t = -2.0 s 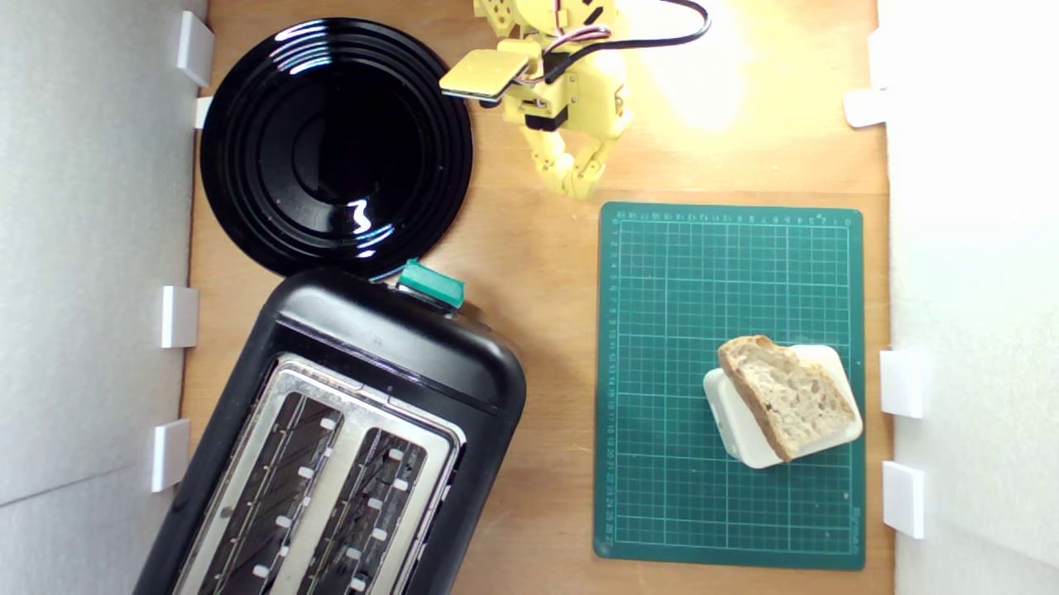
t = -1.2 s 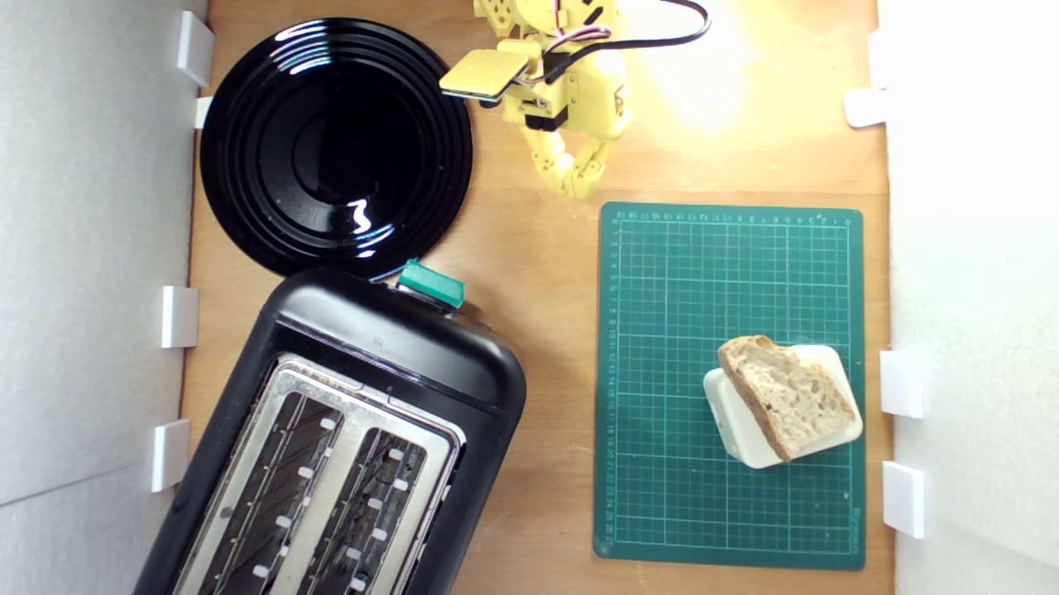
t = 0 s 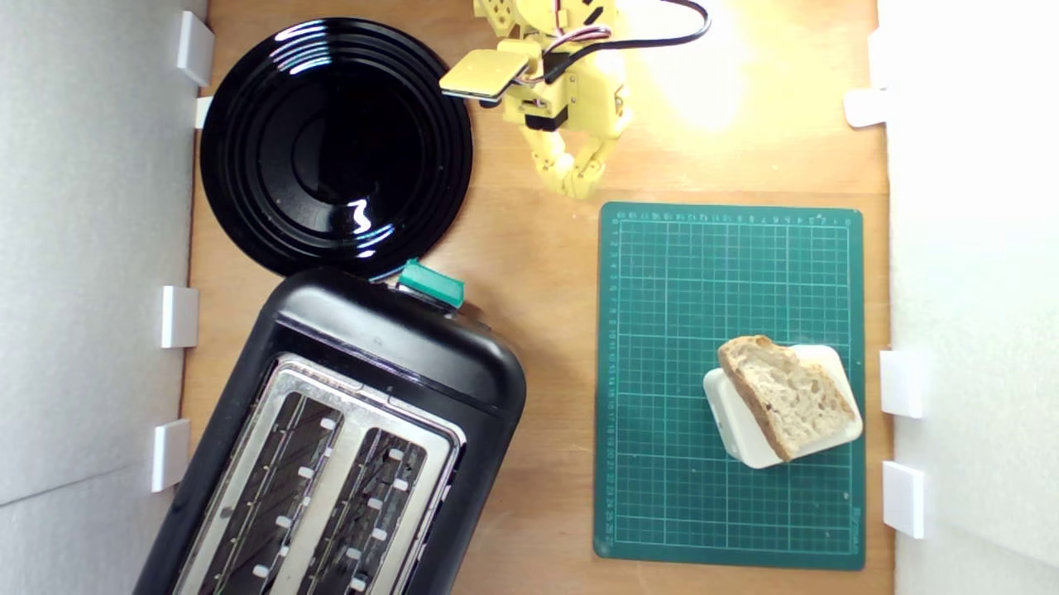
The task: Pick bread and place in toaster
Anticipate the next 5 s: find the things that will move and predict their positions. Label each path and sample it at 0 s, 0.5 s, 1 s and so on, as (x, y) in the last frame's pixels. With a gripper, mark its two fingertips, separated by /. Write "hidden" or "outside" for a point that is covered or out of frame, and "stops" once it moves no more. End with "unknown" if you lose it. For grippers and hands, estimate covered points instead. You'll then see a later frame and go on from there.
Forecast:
robot's right gripper: (575, 191)/(573, 190) (575, 191)/(573, 190) (575, 191)/(573, 190) (575, 191)/(573, 190) (575, 190)/(573, 189) (574, 190)/(572, 188) (599, 252)/(597, 251) (634, 252)/(633, 251) (665, 245)/(661, 245) (666, 271)/(658, 269) (686, 305)/(663, 298)

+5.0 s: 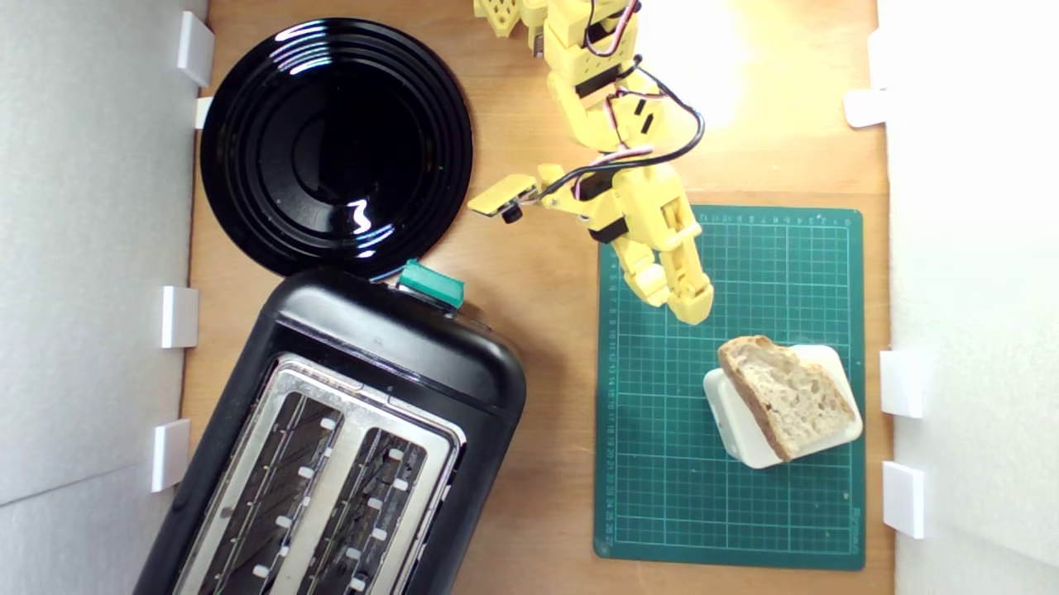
slice of bread: (786, 397) (786, 397) (786, 397) (786, 397) (786, 397) (786, 397) (787, 397) (788, 397) (798, 402) (816, 411) (834, 420)
robot's right gripper: (686, 305)/(663, 298) (723, 309)/(684, 303) (744, 310)/(702, 310) (762, 325)/(720, 326) (760, 348)/(719, 349) (765, 353)/(721, 355) (767, 356)/(720, 358) (768, 356)/(724, 360) (756, 350)/(727, 353) (746, 343)/(728, 346) (776, 380)/(751, 379)

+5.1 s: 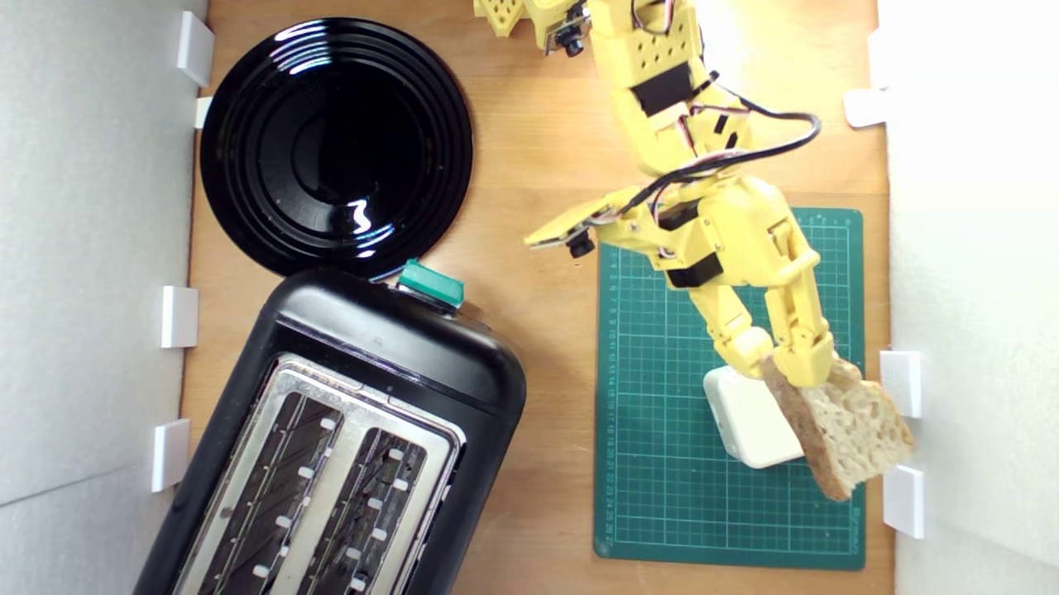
slice of bread: (837, 421) (793, 397) (683, 405) (471, 378) (333, 369) (296, 372) (279, 372) (271, 382) (283, 394) (267, 398) (263, 410)
robot's right gripper: (793, 389)/(765, 387) (777, 365)/(728, 369) (685, 357)/(613, 349) (502, 339)/(434, 320) (367, 333)/(309, 302) (323, 335)/(267, 294) (318, 333)/(263, 292) (305, 368)/(257, 326) (307, 376)/(261, 335) (272, 378)/(230, 337) (280, 403)/(238, 363)

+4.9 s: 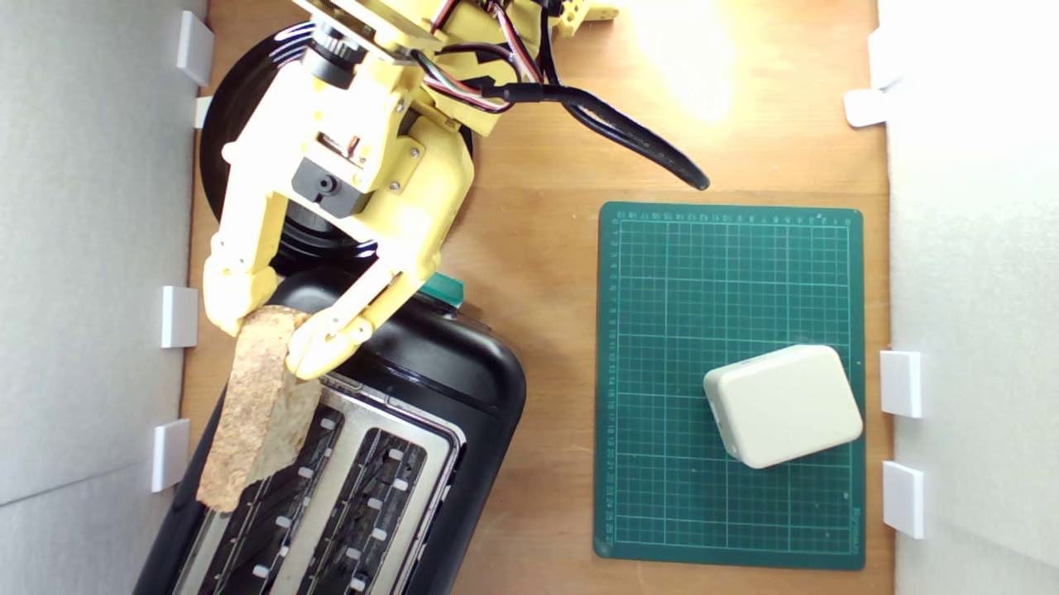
slice of bread: (261, 408) (270, 416) (278, 436) (263, 438) (275, 471) (284, 482) stops
robot's right gripper: (277, 395)/(236, 355) (287, 409)/(245, 370) (296, 427)/(255, 390) (278, 435)/(239, 398) (312, 462)/(276, 430) (326, 471)/(284, 431) (369, 510)/(279, 434) (676, 304)/(514, 312) (641, 319)/(603, 295) (598, 266)/(581, 256) (579, 240)/(572, 235)

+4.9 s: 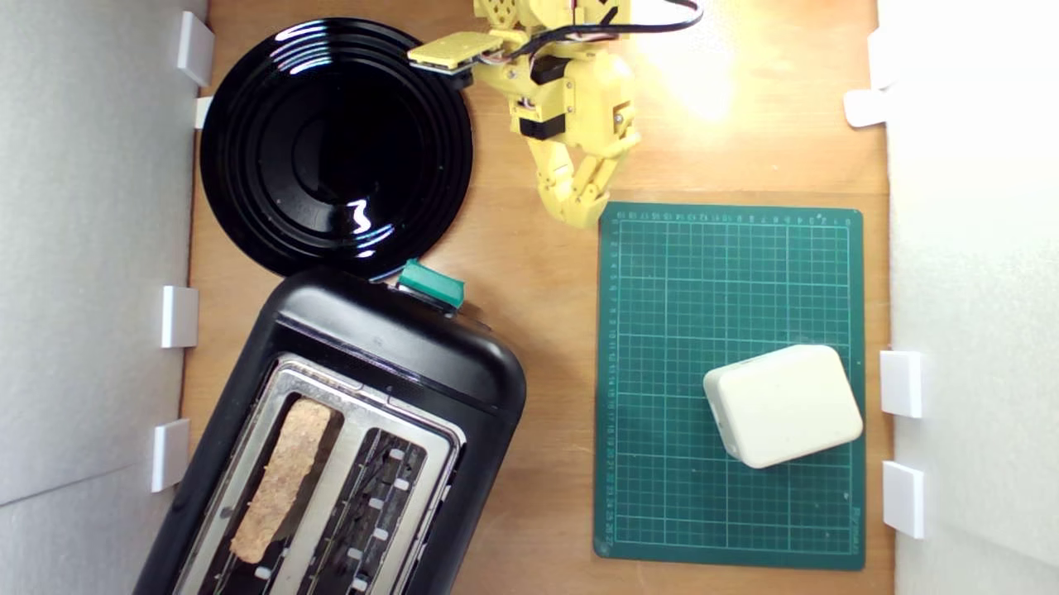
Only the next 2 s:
robot's right gripper: (582, 244)/(574, 238) (575, 232)/(569, 228) (560, 197)/(556, 194) stops

